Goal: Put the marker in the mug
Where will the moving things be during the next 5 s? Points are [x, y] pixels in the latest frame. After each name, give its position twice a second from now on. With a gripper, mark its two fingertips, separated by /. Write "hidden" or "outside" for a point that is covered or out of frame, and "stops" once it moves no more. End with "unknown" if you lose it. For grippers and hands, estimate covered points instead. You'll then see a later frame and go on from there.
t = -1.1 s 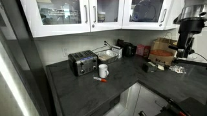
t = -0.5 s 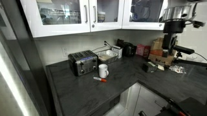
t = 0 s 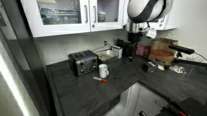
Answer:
marker with orange-red cap: [100, 79] [100, 79] [100, 79] [100, 79] [100, 79] [100, 79] [100, 79] [100, 79] [100, 79] [98, 79] [93, 76]
gripper: [133, 55]/[131, 61] [113, 62]/[110, 69] [103, 68]/[100, 75] [103, 68]/[100, 75] [98, 67]/[96, 75] [95, 70]/[94, 77] [93, 73]/[91, 80] [95, 74]/[93, 80] [97, 75]/[95, 80] [96, 78]/[95, 79] [87, 74]/[87, 75]

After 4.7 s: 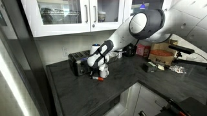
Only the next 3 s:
marker with orange-red cap: [97, 78] [90, 74] [94, 68] [96, 65] [98, 62] [100, 62] [102, 63]
gripper: [92, 77]/[92, 78] [85, 71]/[85, 73] [90, 64]/[90, 65] [95, 60]/[94, 61] [96, 57]/[95, 58] [98, 56]/[97, 56] [100, 59]/[98, 61]

